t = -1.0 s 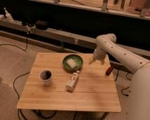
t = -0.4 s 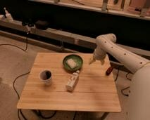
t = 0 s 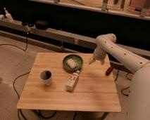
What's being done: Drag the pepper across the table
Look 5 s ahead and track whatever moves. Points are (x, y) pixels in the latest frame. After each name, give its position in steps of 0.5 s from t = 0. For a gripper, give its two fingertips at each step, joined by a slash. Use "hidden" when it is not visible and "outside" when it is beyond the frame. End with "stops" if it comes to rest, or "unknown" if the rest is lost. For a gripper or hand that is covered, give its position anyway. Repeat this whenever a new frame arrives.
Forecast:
robot's right gripper: (102, 66)/(90, 66) (102, 66)/(90, 66) (102, 66)/(90, 66) (102, 66)/(90, 66) (102, 66)/(90, 66) (114, 70)/(101, 67) (118, 72)/(105, 67) (119, 73)/(106, 68) (117, 75)/(105, 69) (117, 75)/(106, 70) (116, 76)/(107, 72)

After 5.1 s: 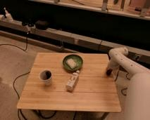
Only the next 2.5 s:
dark red pepper: (110, 71) (105, 73) (97, 76) (91, 80) (89, 86) (86, 91)
robot's right gripper: (115, 76)/(107, 72) (111, 75)/(103, 72) (101, 78)/(93, 76) (92, 85)/(84, 85) (90, 90)/(82, 91) (89, 93)/(81, 95)

